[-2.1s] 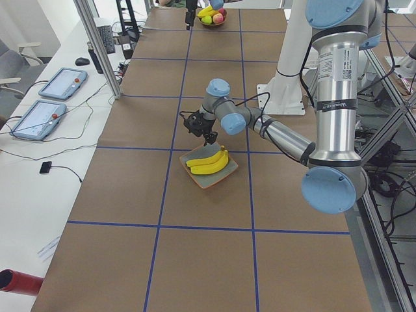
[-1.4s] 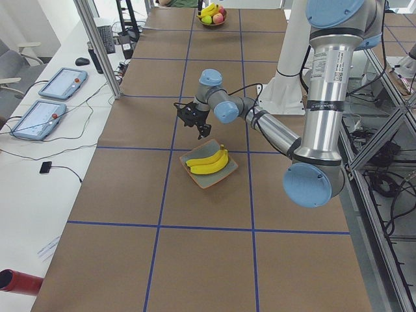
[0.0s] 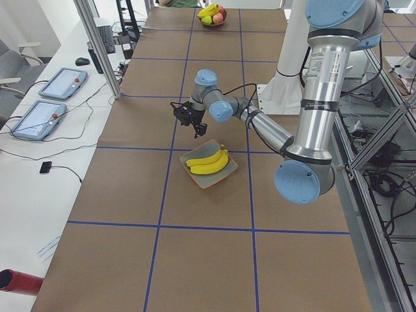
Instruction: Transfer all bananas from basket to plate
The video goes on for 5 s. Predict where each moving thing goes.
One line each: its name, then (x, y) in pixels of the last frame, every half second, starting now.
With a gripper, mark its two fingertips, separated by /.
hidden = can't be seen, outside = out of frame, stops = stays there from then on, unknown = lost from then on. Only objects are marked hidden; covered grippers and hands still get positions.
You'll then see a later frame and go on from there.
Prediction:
bright yellow banana: (207, 10) (207, 11) (208, 11) (208, 11) (208, 11) (208, 11) (208, 11) (208, 11) (208, 11) (205, 7) (198, 4)
robot's right gripper: (204, 3)/outside (208, 6)/(204, 1) (209, 9)/(204, 5) (210, 10)/(205, 5) (211, 10)/(206, 7) (208, 10)/(204, 6) (208, 10)/(204, 7) (208, 11)/(204, 7) (207, 11)/(205, 9) (206, 8)/(203, 7) outside

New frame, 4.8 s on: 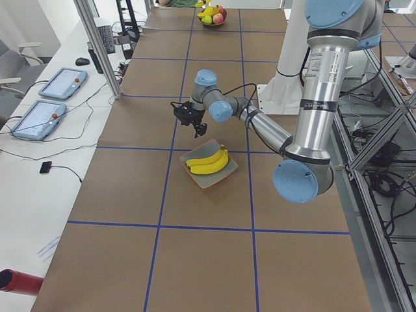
bright yellow banana: (202, 3) (193, 5) (185, 8) (187, 23) (188, 39) (191, 50) (195, 55) (198, 58) (200, 58) (203, 58) (204, 59)
robot's left gripper: (195, 137)/(183, 125) (195, 135)/(183, 122) (194, 131)/(183, 119) (199, 116)/(189, 103) (210, 87)/(203, 73) (216, 74)/(211, 59) (217, 69)/(212, 54) (216, 67)/(212, 52) stops
robot's right gripper: (205, 3)/(202, 1) outside (185, 9)/(184, 7) (182, 28)/(182, 26) (184, 43)/(185, 41) (187, 53)/(189, 52) (192, 58)/(194, 57) (196, 60)/(198, 58) (199, 60)/(201, 59) (201, 59)/(203, 58) (203, 60)/(204, 58)

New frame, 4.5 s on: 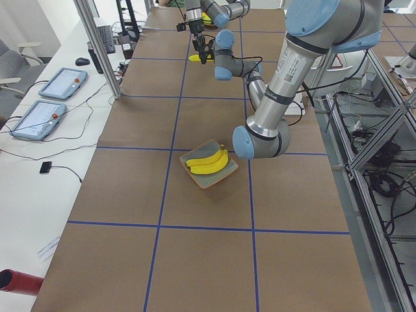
bright yellow banana: (203, 58) (204, 59) (205, 60) (205, 62) (205, 63) (201, 77) (196, 94) (194, 108) (194, 121) (194, 132) (193, 139)
robot's left gripper: (215, 67)/(211, 51) (215, 66)/(211, 51) (214, 62)/(212, 55) (214, 61)/(213, 55) (214, 63)/(212, 56) (213, 75)/(211, 68) (203, 90)/(199, 84) (203, 106)/(198, 100) (204, 120)/(198, 114) (202, 130)/(197, 124) (201, 136)/(196, 130)
robot's right gripper: (201, 59)/(203, 58) (203, 60)/(204, 58) (203, 59)/(205, 58) (202, 59)/(206, 57) (199, 54)/(204, 52) (190, 45)/(196, 44) (186, 44)/(190, 42) stops

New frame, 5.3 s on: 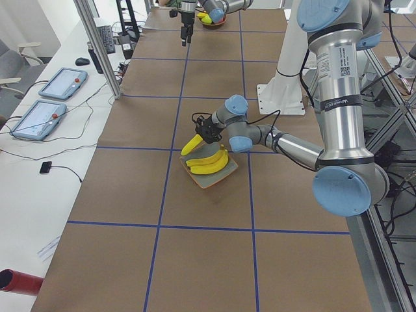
bright yellow banana: (194, 143) (195, 150) (196, 156) (197, 159) (195, 163) (191, 166) (187, 169) stops
robot's left gripper: (203, 138)/(198, 133) (204, 146)/(199, 141) (205, 150)/(199, 145) (205, 152)/(199, 147) (206, 157)/(200, 152) (206, 156)/(200, 151) (211, 158)/(197, 147) (210, 156)/(195, 144) (205, 142)/(191, 130) (197, 118)/(182, 107) (196, 105)/(182, 94)
robot's right gripper: (184, 47)/(189, 44) (184, 48)/(189, 44) (185, 48)/(189, 45) (185, 48)/(189, 45) (185, 48)/(190, 45) (185, 48)/(190, 45) (186, 48)/(190, 45) (186, 48)/(190, 45) (187, 46)/(192, 43) (189, 42)/(191, 38) (194, 30)/(195, 25)

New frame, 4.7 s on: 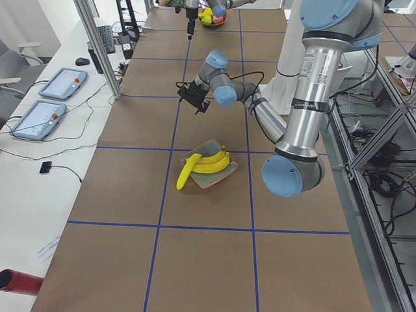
robot's left gripper: (195, 113)/(180, 101) (197, 104)/(183, 94) stops
robot's right gripper: (190, 39)/(192, 35) (196, 26)/(196, 20) (199, 15)/(198, 7) (204, 13)/(203, 5) (210, 14)/(208, 6) (214, 14)/(211, 6) (212, 14)/(210, 7) (213, 15)/(211, 8) stops

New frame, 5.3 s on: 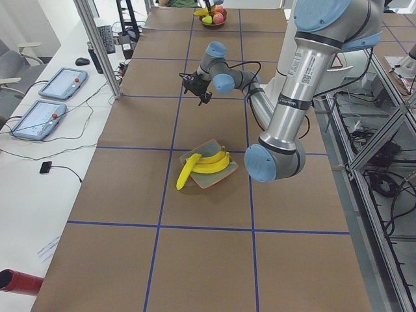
darker yellow curved banana: (203, 11) (190, 16) (177, 23) (177, 45) (184, 55) (191, 58) (197, 60) (203, 62) (205, 62) hidden hidden
robot's left gripper: (199, 105)/(186, 94) (199, 105)/(186, 94) (198, 104)/(186, 92) (195, 96)/(185, 83) (199, 83)/(191, 68) (201, 81)/(195, 65) (205, 74)/(199, 59) (206, 74)/(201, 58) (206, 73)/(201, 58) (206, 72)/(201, 58) (205, 69)/(202, 61)
robot's right gripper: (209, 12)/(208, 9) (193, 8)/(192, 5) (182, 27)/(181, 24) (184, 47)/(183, 46) (191, 60)/(190, 58) (204, 60)/(203, 60) (212, 64)/(211, 64) (216, 64)/(214, 64) (218, 63)/(216, 64) stops

